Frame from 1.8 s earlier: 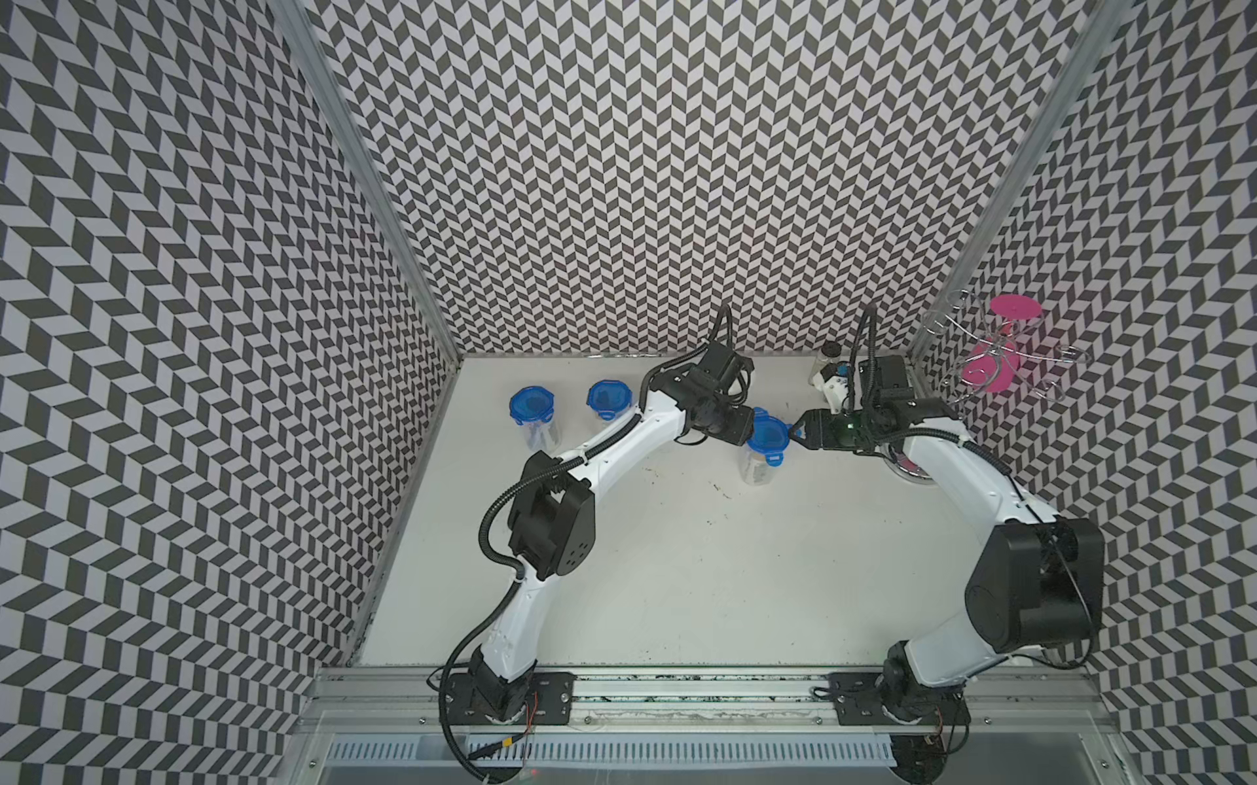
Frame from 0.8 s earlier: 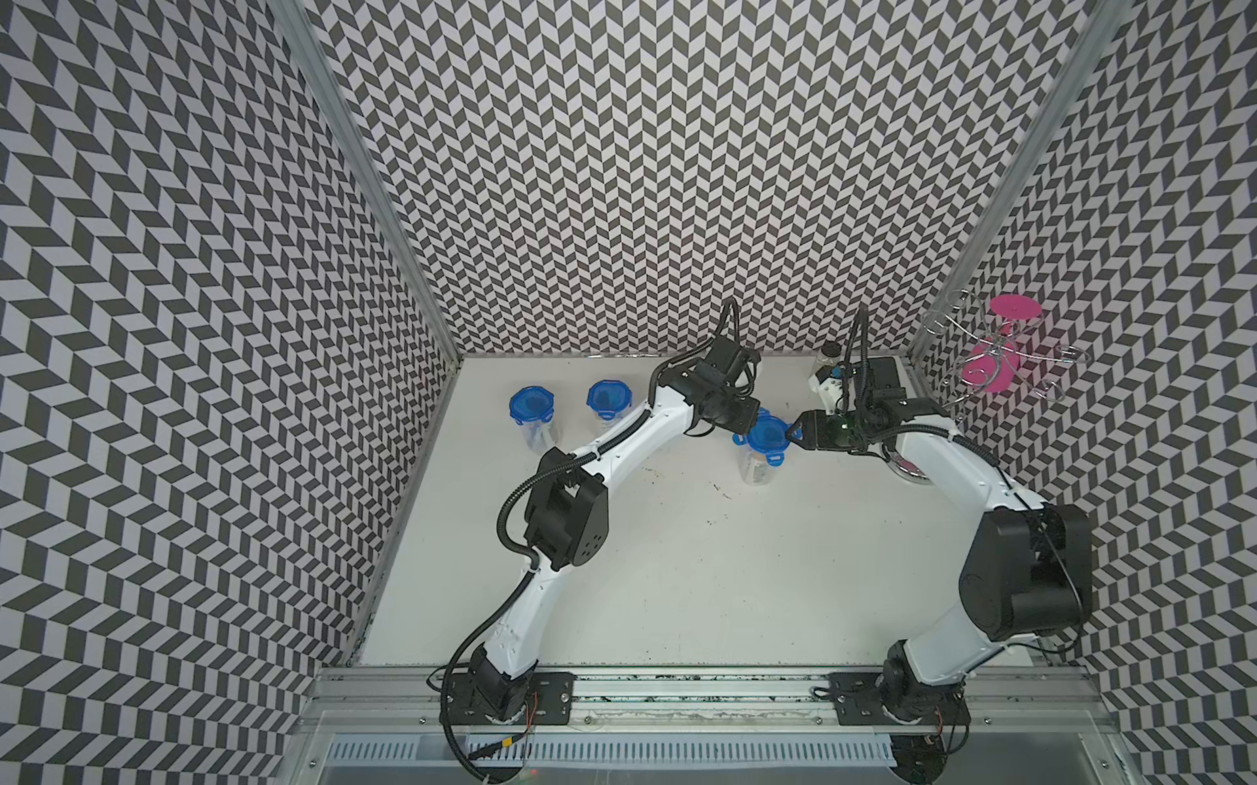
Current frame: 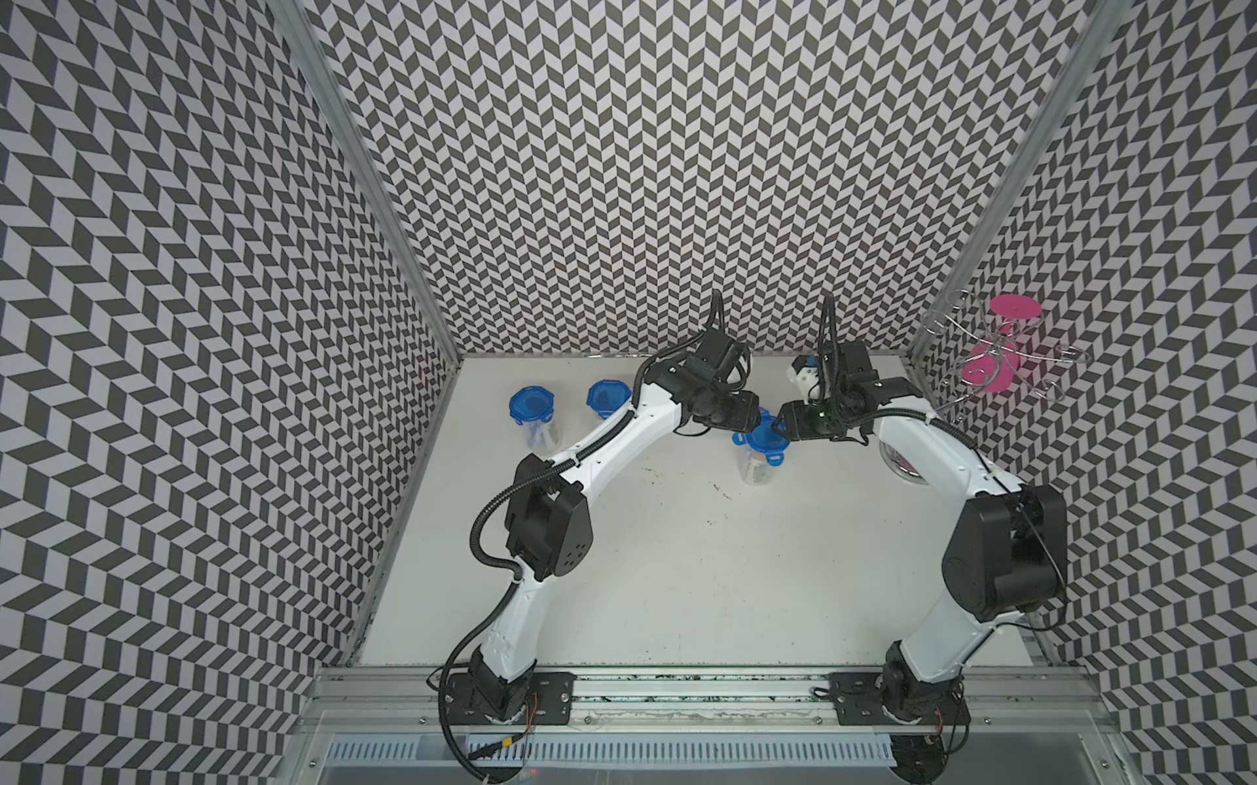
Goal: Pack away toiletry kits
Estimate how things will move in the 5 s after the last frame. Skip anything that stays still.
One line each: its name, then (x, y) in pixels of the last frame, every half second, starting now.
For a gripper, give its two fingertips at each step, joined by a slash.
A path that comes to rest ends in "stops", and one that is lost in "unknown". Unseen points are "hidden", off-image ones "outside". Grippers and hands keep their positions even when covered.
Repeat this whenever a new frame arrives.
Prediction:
robot's left gripper: (738, 417)/(761, 421) (742, 432)/(764, 434) (742, 441)/(762, 442) (747, 439)/(764, 438) (731, 430)/(752, 428) (733, 393)/(747, 393) (727, 437)/(742, 439) (728, 446)/(744, 449) (703, 389)/(719, 390) (715, 412)/(730, 414) (732, 430)/(747, 433)
robot's right gripper: (774, 428)/(794, 427) (771, 430)/(792, 428) (769, 438)/(789, 437) (766, 440)/(783, 441) (773, 442)/(797, 444) (792, 461)/(812, 463) (781, 454)/(798, 457) (777, 437)/(796, 439) stops

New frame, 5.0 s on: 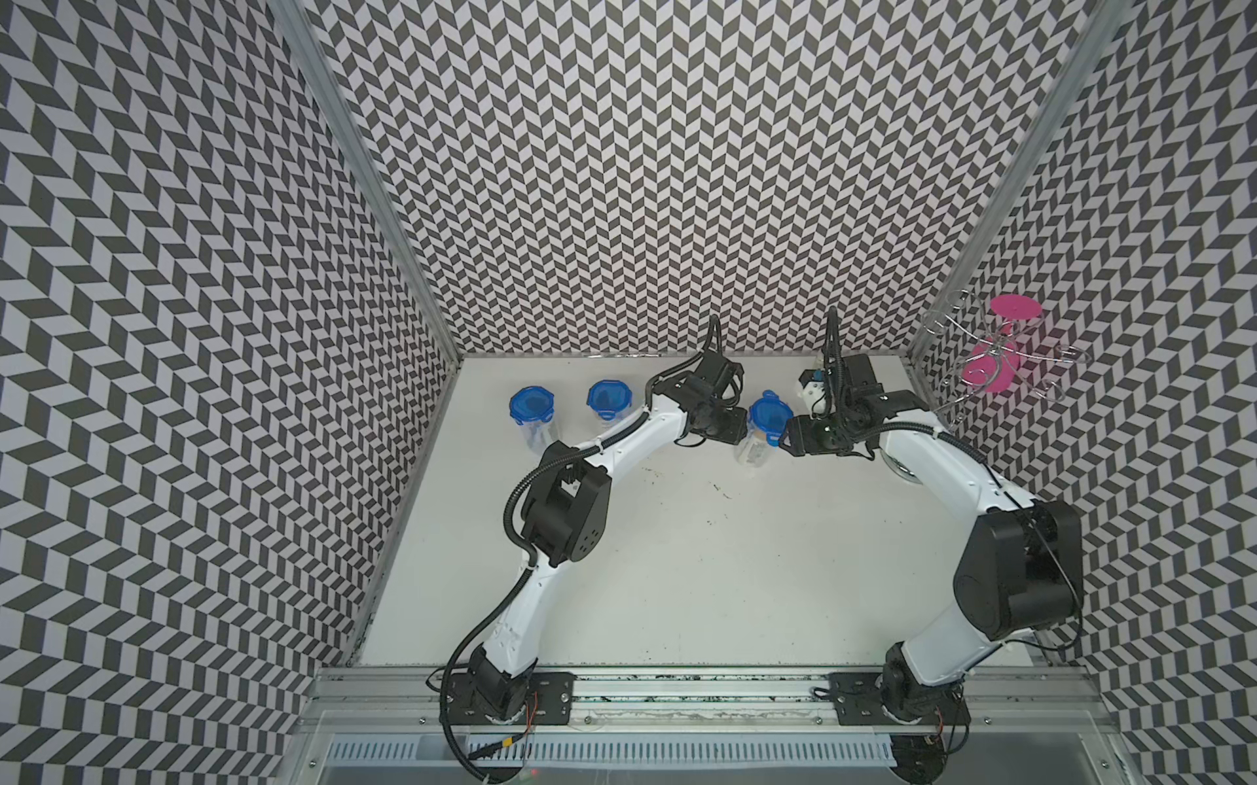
robot's left gripper: (732, 430)/(747, 433) (710, 419)/(725, 421) (711, 385)/(727, 385) (717, 420)/(731, 419) (731, 416)/(744, 416) (723, 434)/(736, 434) (708, 443)/(722, 443) (705, 412)/(731, 415) (731, 398)/(755, 402) (737, 416)/(760, 420) (739, 420)/(761, 423)
robot's right gripper: (780, 443)/(805, 442) (782, 436)/(806, 435) (797, 431)/(821, 432) (783, 430)/(803, 433) (774, 430)/(792, 433) (763, 428)/(781, 430) (764, 422)/(781, 424) (795, 408)/(819, 412) (792, 447)/(816, 453) (784, 443)/(805, 449) (779, 445)/(798, 452)

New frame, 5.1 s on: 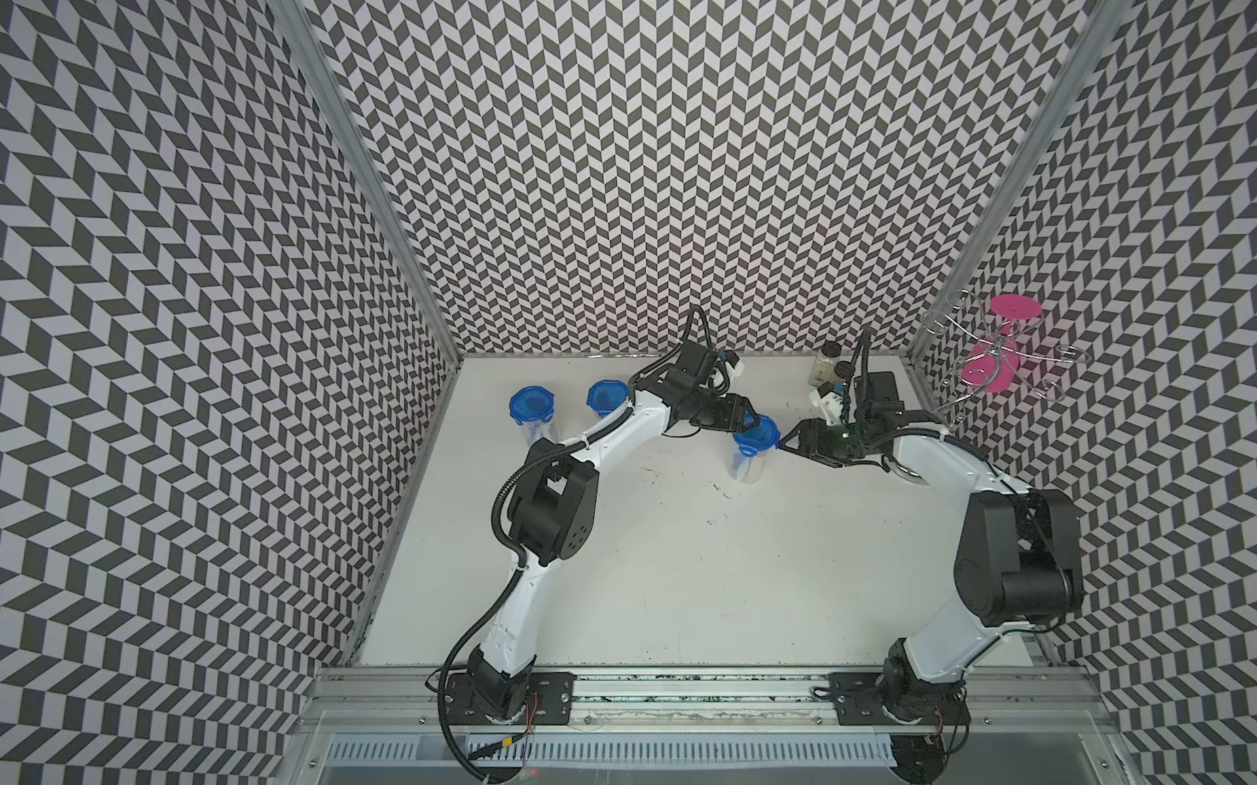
robot's left gripper: (739, 420)/(760, 422) (741, 426)/(761, 425) (733, 424)/(757, 422) (707, 416)/(735, 417) (712, 430)/(740, 432) (708, 435)/(735, 437) (712, 442)/(738, 442) (712, 441)/(738, 440) (715, 447)/(740, 445) (714, 448)/(741, 447) (692, 441)/(725, 442)
robot's right gripper: (778, 445)/(797, 452) (771, 442)/(788, 450) (765, 442)/(782, 448) (771, 445)/(789, 450) (766, 447)/(784, 452) (765, 448)/(784, 453) (763, 450)/(781, 455) (760, 449)/(779, 454) (750, 454)/(769, 459) stops

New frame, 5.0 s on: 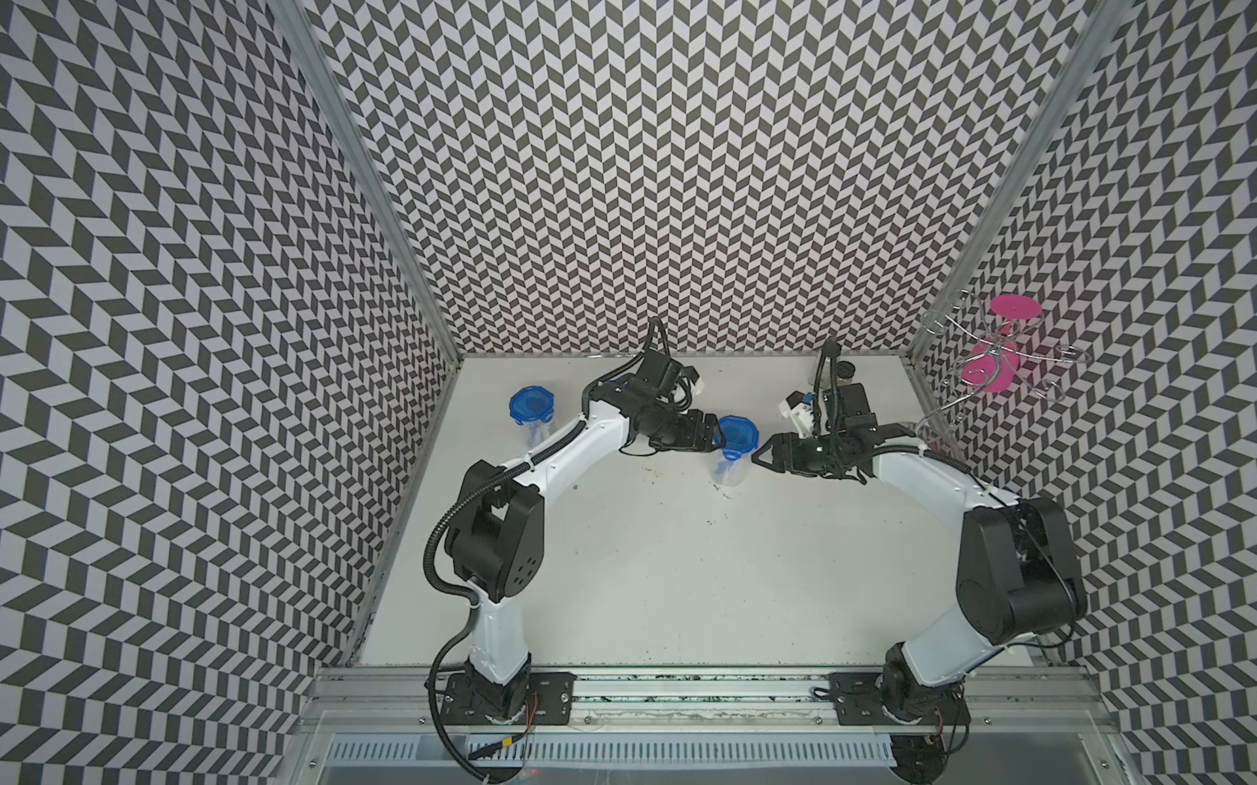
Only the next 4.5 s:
robot's left gripper: (693, 443)/(726, 443) (677, 421)/(719, 428) (663, 414)/(708, 422) (626, 427)/(673, 437) (556, 446)/(604, 443) (494, 468)/(545, 456) (487, 462)/(536, 451) stops
robot's right gripper: (753, 458)/(773, 462) (762, 449)/(795, 449) (774, 439)/(814, 438) (810, 422)/(858, 426) (842, 435)/(893, 445) (830, 459)/(880, 462) (823, 445)/(872, 445) (836, 451)/(887, 455) stops

